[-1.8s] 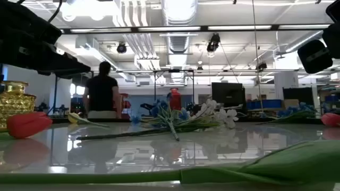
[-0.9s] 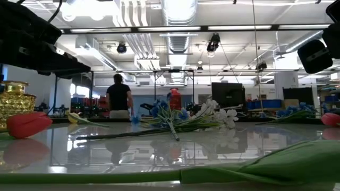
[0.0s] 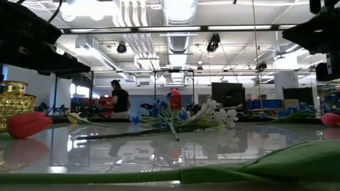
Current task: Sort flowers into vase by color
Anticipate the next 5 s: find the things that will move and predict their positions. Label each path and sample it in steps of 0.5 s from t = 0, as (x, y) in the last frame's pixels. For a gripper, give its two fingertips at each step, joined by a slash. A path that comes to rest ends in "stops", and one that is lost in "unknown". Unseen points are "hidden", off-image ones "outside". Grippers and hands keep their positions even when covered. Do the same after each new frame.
blue flower bunch: (162, 117) (162, 117) (162, 117) (162, 117) (162, 117) (162, 117) (162, 116) (162, 116) (153, 41) (151, 19) (159, 28)
robot's left gripper: (88, 69)/(81, 67) (88, 69)/(81, 67) (88, 69)/(81, 67) (88, 69)/(81, 67) (88, 69)/(81, 67) (88, 67)/(82, 65) (91, 35)/(86, 23) (94, 26)/(90, 14) (93, 24)/(92, 16) (103, 22)/(103, 13) (116, 36)/(117, 27)
robot's right gripper: (284, 36)/(284, 35) (290, 29)/(290, 29) (281, 21)/(280, 22) (264, 11)/(264, 11) (225, 22)/(225, 23) (178, 65)/(184, 71) (161, 110)/(173, 113) (161, 115)/(162, 116) (161, 34)/(161, 34) (157, 27)/(157, 27) (166, 38)/(166, 38)

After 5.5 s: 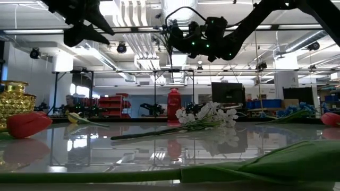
blue flower bunch: (166, 38) (165, 51) (166, 59) (167, 66) (169, 68) stops
robot's left gripper: (109, 45)/(113, 37) (106, 63)/(111, 57) (95, 60)/(101, 55) (78, 62)/(85, 58) (79, 60)/(86, 57) (78, 73)/(85, 70) (94, 70)/(99, 64) (114, 34)/(113, 23) (115, 12)/outside (114, 22)/(115, 3) (100, 32)/(95, 13)
robot's right gripper: (170, 46)/(170, 46) (168, 55)/(168, 55) (171, 63)/(172, 63) (171, 69)/(175, 73) (185, 72)/(191, 77) (196, 64)/(204, 71) (223, 50)/(238, 62) (263, 27)/(267, 45) outside/(336, 28) outside (283, 60)/(299, 62)

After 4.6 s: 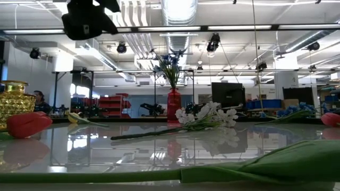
blue flower bunch: (295, 114) (295, 114) (295, 114) (295, 114) (293, 114) (251, 82) (213, 43) (194, 30) (187, 33) (184, 31) (182, 30)
robot's left gripper: (114, 31)/(115, 13) (96, 33)/(90, 16) (89, 58)/(85, 44) (116, 61)/(117, 51) (119, 57)/(122, 47) (110, 41)/(110, 30) (98, 41)/(98, 32) (105, 46)/(107, 40) (108, 41)/(111, 34) (109, 36)/(112, 28) (109, 36)/(112, 29)
robot's right gripper: outside (270, 72)/(286, 72) (268, 104)/(289, 103) (277, 115)/(293, 115) (282, 125)/(288, 124) (242, 90)/(243, 90) (208, 49)/(208, 49) (190, 47)/(190, 47) (178, 51)/(178, 51) (176, 52)/(176, 52) (175, 49)/(175, 49)

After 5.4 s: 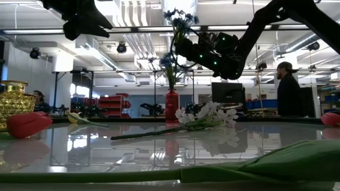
blue flower bunch: (180, 29) (178, 30) (176, 33) (174, 40) (172, 44) (170, 48) (169, 52) (171, 54) (173, 55) stops
robot's left gripper: (109, 35)/(111, 29) (109, 35)/(111, 29) (110, 38)/(113, 32) (110, 39)/(113, 32) (106, 35)/(108, 30) (104, 37)/(107, 32) (104, 38)/(107, 33) (90, 59)/(95, 55) (69, 94)/(79, 92) (72, 115)/(81, 114) (86, 125)/(91, 125)
robot's right gripper: (175, 47)/(176, 47) (174, 46)/(174, 46) (172, 50)/(172, 50) (170, 57)/(171, 57) (169, 63)/(169, 63) (167, 65)/(169, 67) (174, 67)/(177, 69) (192, 48)/(196, 53) (199, 21)/(204, 32) (200, 23)/(206, 33) (200, 22)/(205, 29)

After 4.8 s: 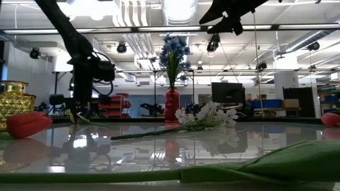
yellow tulip: (81, 120) (97, 117) (114, 68) (95, 16) (38, 22) (21, 25) (23, 28) (27, 27) (27, 26) stops
robot's left gripper: (78, 124)/(87, 124) (97, 119)/(97, 119) (124, 67)/(124, 67) outside outside outside outside outside outside outside (39, 18)/(39, 18)
robot's right gripper: (200, 25)/(206, 33) (200, 18)/(205, 24) (199, 14)/(201, 19) outside outside outside outside outside outside outside outside

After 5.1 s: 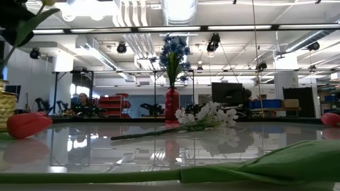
yellow tulip: (29, 25) (31, 20) (32, 20) (33, 21) (33, 22) (34, 24) stops
robot's left gripper: (36, 22)/(36, 22) (46, 6)/(46, 6) outside outside outside outside outside outside outside outside outside
robot's right gripper: outside outside outside outside outside outside outside (161, 0)/(178, 19) (188, 51)/(209, 60) (196, 78)/(220, 84) (202, 57)/(226, 65)

